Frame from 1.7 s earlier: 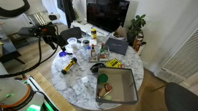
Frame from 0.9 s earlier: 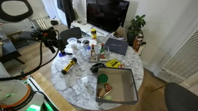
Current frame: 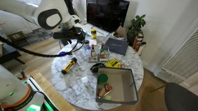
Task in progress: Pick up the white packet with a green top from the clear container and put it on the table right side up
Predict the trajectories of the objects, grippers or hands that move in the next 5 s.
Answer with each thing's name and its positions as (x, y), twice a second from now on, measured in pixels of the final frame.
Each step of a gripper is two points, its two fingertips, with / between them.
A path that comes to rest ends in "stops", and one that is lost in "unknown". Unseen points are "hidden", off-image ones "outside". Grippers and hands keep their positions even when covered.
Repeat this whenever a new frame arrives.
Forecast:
gripper: (82, 43)/(72, 43) (89, 43)/(80, 44) (94, 45)/(85, 46) (94, 45)/(85, 45) (97, 49)/(89, 49) (100, 53)/(92, 52) (101, 55)/(94, 54) (101, 57)/(94, 56) (101, 58)/(94, 57) (99, 58)/(92, 57) (99, 58)/(92, 57)

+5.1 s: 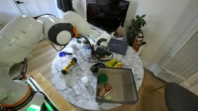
white packet with green top: (93, 59) (93, 59) (94, 58) (95, 58) (96, 55) (96, 51) (93, 53) (89, 54) (86, 57) (86, 61) (88, 62)
gripper: (99, 58)/(93, 58) (99, 60)/(93, 59) (98, 60)/(95, 59) (98, 58)/(97, 57) (100, 54)/(98, 54) (99, 50)/(97, 50) (97, 45)/(95, 45) (90, 44)/(88, 44) (88, 54)/(86, 54) (88, 59)/(86, 58) (89, 61)/(87, 60)

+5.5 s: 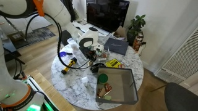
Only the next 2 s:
gripper: (92, 62)/(91, 61) (95, 63)/(92, 59) (99, 59)/(94, 54) (97, 54)/(89, 50) (94, 51)/(85, 48)

